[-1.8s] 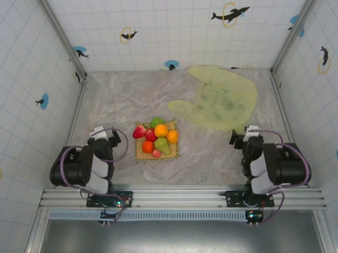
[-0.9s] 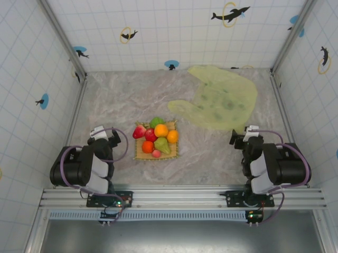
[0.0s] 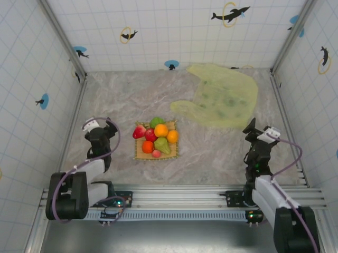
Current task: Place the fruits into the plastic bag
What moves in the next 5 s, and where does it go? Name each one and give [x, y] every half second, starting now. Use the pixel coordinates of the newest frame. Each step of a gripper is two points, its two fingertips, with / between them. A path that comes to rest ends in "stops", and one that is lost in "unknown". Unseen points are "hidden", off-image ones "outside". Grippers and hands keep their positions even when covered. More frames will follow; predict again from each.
yellow-green plastic bag: [222, 98] [223, 97] [224, 96] [232, 105] [238, 111] [237, 111] [239, 110] [241, 110] stops
robot's left gripper: [93, 128]/[108, 118] [117, 111]/[130, 105] [132, 107]/[146, 103] [139, 109]/[153, 106] [148, 110]/[161, 108] [144, 109]/[159, 107] [144, 109]/[158, 108] [143, 110]/[158, 108] stops
robot's right gripper: [254, 119]/[272, 128] [204, 110]/[223, 109] [189, 110]/[199, 107] [216, 124]/[217, 123] [215, 123]/[233, 121] [211, 117]/[229, 114] [213, 110]/[231, 108] [215, 103]/[231, 100] [227, 97]/[227, 97] [232, 95]/[236, 95] [222, 96]/[238, 93]

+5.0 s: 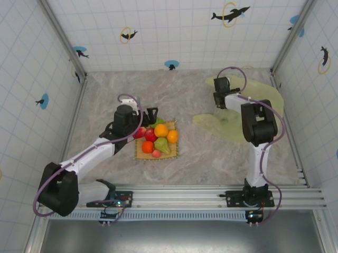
yellow-green plastic bag: [243, 110] [243, 109] [233, 116] [227, 122] [223, 123] [218, 120] [216, 119] [215, 119] [215, 117] stops
robot's left gripper: [142, 111]/[157, 109] [141, 111]/[156, 109] [147, 107]/[161, 108] [171, 95]/[184, 107] [186, 97]/[194, 106] [186, 96]/[186, 96] [183, 95]/[183, 95] [183, 95]/[183, 95] [183, 96]/[183, 96] [184, 97]/[184, 97] [182, 97]/[185, 98]
robot's right gripper: [222, 96]/[238, 93] [231, 93]/[232, 93] [225, 89]/[225, 89] [213, 102]/[213, 102] [207, 102]/[207, 102] [200, 98]/[208, 93] [194, 120]/[210, 110] [198, 130]/[214, 119] [197, 130]/[213, 121] [204, 116]/[216, 111] [213, 102]/[213, 102]

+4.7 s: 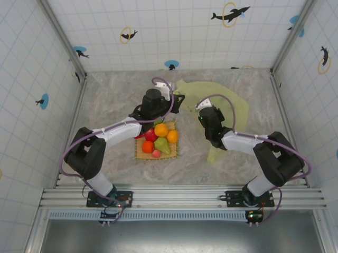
yellow-green plastic bag: [216, 114] [213, 116] [210, 117] stops
robot's left gripper: [185, 97]/[185, 97] [175, 100]/[184, 102] [154, 114]/[169, 117] [125, 130]/[142, 127] [133, 124]/[148, 123] [146, 126]/[162, 126] [151, 126]/[166, 126] [154, 128]/[168, 128] [155, 128]/[168, 128] [157, 128]/[168, 128] [157, 125]/[167, 125]
robot's right gripper: [208, 108]/[213, 106] [214, 102]/[214, 102] [211, 105]/[211, 105] [207, 108]/[207, 108] stops

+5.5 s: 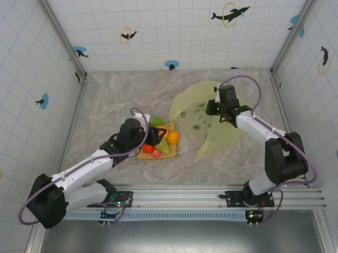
yellow-orange orange: [161, 132] [179, 125] [196, 121] [205, 125] [214, 129] [221, 125] [228, 121] [231, 120] stops
robot's left gripper: [157, 129]/[165, 130] [179, 129]/[186, 133] [190, 113]/[198, 117] [196, 107]/[205, 109] [196, 107]/[208, 112] [195, 111]/[206, 118] [177, 122]/[188, 129] [145, 119]/[161, 122] [148, 120]/[164, 124] [151, 122]/[162, 124] [152, 114]/[164, 117]
robot's right gripper: [208, 105]/[208, 105] [205, 102]/[205, 102] [209, 97]/[209, 97] [205, 103]/[205, 103] [207, 101]/[207, 101] [215, 101]/[216, 101] [218, 102]/[218, 102] [215, 103]/[215, 103] stops

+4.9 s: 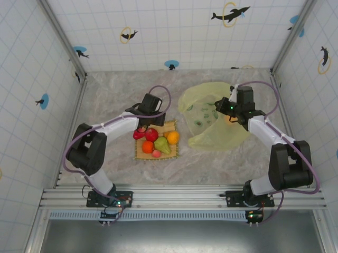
yellow-green plastic bag: [214, 116] [214, 116] [209, 115] [204, 115] [202, 114] [202, 114] [203, 116] [204, 116] [203, 114] [202, 115] [205, 112]
yellow-orange orange: [231, 120] [230, 120] [221, 120] [212, 120] [211, 123] [213, 124] [215, 124] [217, 123] stops
round green fruit: hidden [167, 125] [177, 124] [188, 124] [190, 112] [194, 112] [196, 114] [197, 115] stops
robot's left gripper: [152, 116]/[164, 118] [162, 123]/[172, 127] [185, 117]/[194, 124] [187, 120]/[195, 127] [186, 109]/[196, 115] [187, 102]/[200, 107] [189, 103]/[202, 110] [187, 117]/[198, 125] [187, 123]/[196, 131] [166, 125]/[178, 131] [183, 120]/[183, 120]
robot's right gripper: [215, 103]/[215, 103] [213, 104]/[213, 104] [208, 101]/[208, 101] [206, 96]/[206, 97] [202, 98]/[202, 98] [201, 99]/[201, 99] [205, 98]/[205, 98] [207, 97]/[207, 97] stops

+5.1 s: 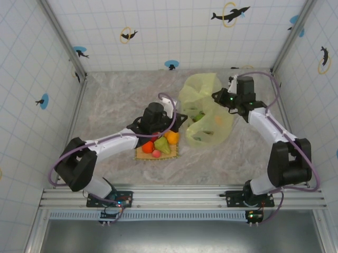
yellow-green plastic bag: [206, 111] [203, 111] stops
round green fruit: [198, 116] [202, 111] [200, 110] stops
red-orange tangerine: [148, 147] [148, 147] [148, 147] [148, 147] [148, 147] [148, 147] [148, 147] [147, 146] [142, 143] [157, 131] [176, 122]
robot's left gripper: [187, 117]/[187, 117] [184, 111]/[184, 111] [165, 117]/[175, 119] [143, 129]/[156, 130] [129, 127]/[144, 126] [132, 135]/[146, 133] [138, 146]/[152, 145] [142, 148]/[152, 147] [139, 146]/[148, 145] [148, 133]/[155, 133] [172, 118]/[179, 120]
robot's right gripper: [212, 95]/[212, 95] [221, 97]/[221, 97] [217, 95]/[218, 95] [217, 96]/[217, 96] [216, 94]/[216, 94] [218, 94]/[218, 94] [217, 94]/[217, 94] [217, 94]/[217, 94] [217, 94]/[217, 94] [217, 94]/[217, 95] [215, 96]/[215, 96]

